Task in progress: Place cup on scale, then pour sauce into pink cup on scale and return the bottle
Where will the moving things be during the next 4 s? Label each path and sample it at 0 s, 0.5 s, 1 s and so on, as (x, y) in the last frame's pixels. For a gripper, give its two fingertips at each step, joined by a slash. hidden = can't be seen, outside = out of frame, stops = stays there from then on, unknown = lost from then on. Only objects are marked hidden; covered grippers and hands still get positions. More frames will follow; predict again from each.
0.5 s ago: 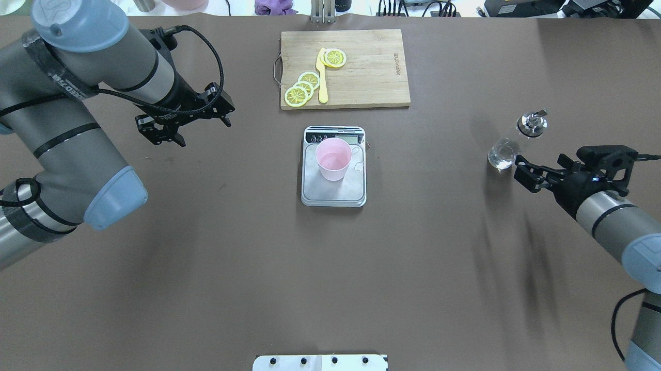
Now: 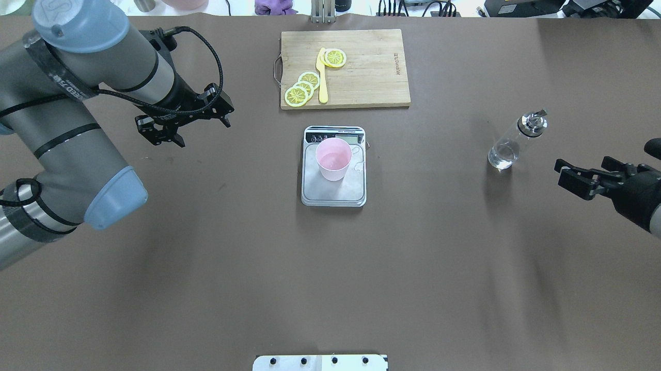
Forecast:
robot's left gripper: (184, 142)/(226, 124) (186, 140)/(227, 123) (211, 135)/(253, 118) (169, 91)/(215, 83) (26, 31)/(79, 36) outside/(3, 70) outside outside outside
robot's right gripper: (558, 163)/(602, 160) (602, 121)/(648, 118) (635, 61)/outside outside outside outside outside outside outside

